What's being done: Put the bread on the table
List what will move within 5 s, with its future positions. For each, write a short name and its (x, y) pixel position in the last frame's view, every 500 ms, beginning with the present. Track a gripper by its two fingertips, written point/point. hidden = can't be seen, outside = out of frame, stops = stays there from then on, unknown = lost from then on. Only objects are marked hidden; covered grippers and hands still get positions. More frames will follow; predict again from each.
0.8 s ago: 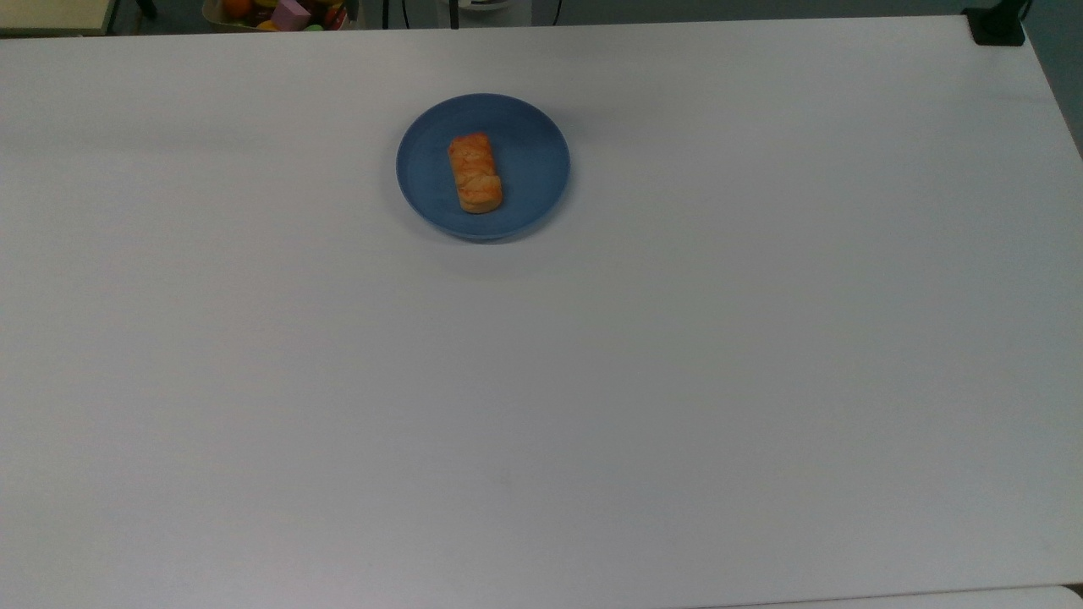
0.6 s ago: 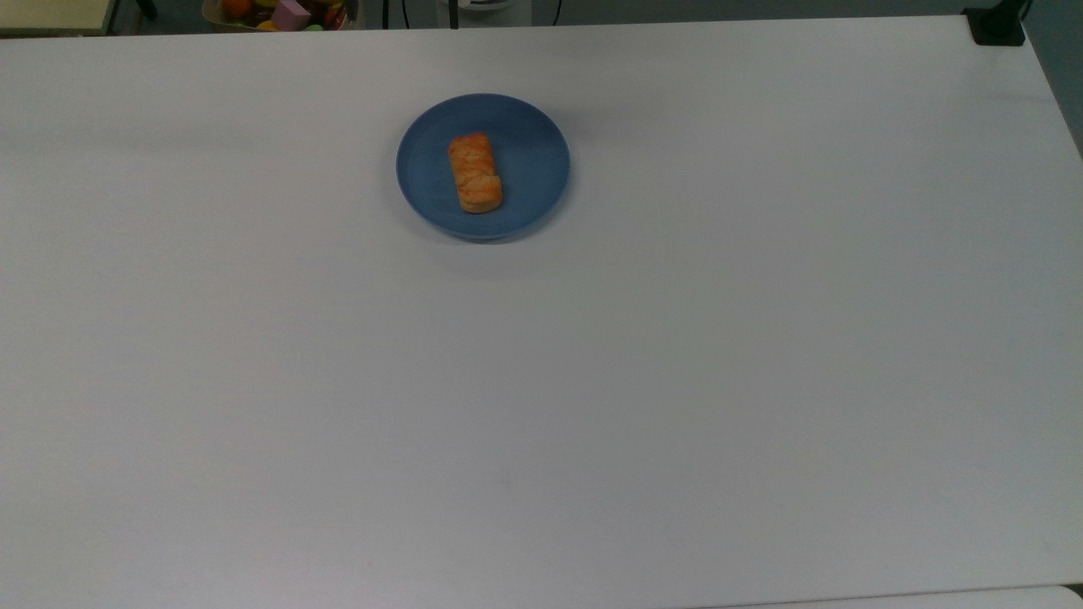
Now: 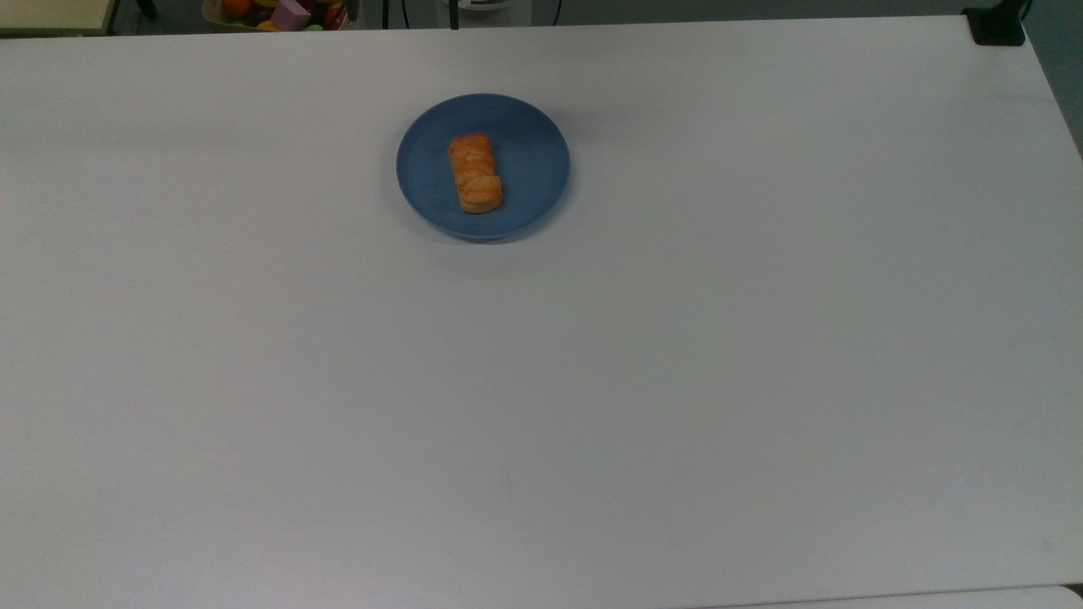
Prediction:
golden bread loaf: (476, 174) (476, 174) (476, 174) (476, 174) (478, 174) (481, 174) (477, 162) (468, 115) (461, 59) (533, 55) (707, 51)
gripper: (359, 16)/(451, 24) (406, 41)/(489, 44) (428, 109)/(502, 110) (442, 154)/(512, 153) (451, 175)/(514, 173) (462, 178)/(499, 177) (469, 172)/(489, 172) (458, 119)/(480, 119) (448, 59)/(473, 60) (518, 57)/(544, 57) (694, 55)/(717, 54)

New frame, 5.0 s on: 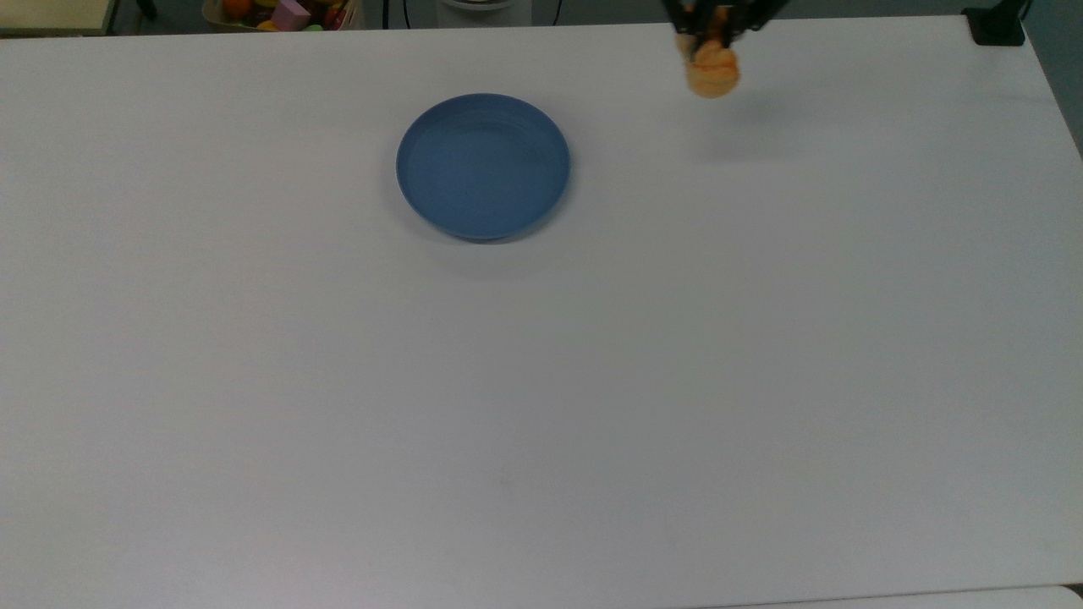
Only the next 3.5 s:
golden bread loaf: (707, 51) (811, 57) (835, 83) (831, 112) (826, 120) stops
gripper: (694, 55)/(718, 54) (807, 63)/(830, 61) (833, 83)/(853, 81) (820, 116)/(846, 115) (803, 114)/(864, 111) (802, 97)/(868, 96) (738, 59)/(811, 60) (546, 45)/(631, 44)

